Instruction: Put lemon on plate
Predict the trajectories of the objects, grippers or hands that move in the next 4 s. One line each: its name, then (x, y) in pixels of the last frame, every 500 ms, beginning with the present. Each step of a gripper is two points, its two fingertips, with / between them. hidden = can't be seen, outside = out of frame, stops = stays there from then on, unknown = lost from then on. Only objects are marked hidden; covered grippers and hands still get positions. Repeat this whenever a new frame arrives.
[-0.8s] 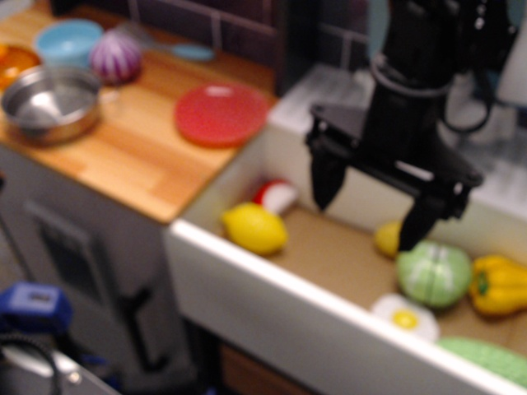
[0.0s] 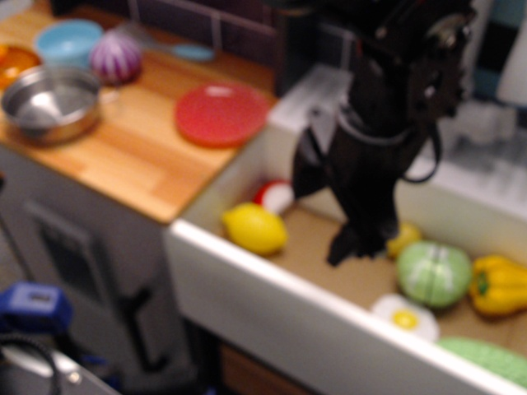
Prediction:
yellow lemon: (254, 228) (254, 228) (254, 228) (254, 228) (254, 228) (255, 227) (255, 225) (259, 213) (266, 193)
black robot gripper: (297, 197)/(333, 264) (285, 196)/(302, 254) (273, 195)/(272, 244) (261, 202)/(250, 245) (262, 205)/(252, 246) (263, 209)/(256, 247) (264, 213)/(258, 248) (269, 203)/(263, 237) (279, 186)/(275, 217)

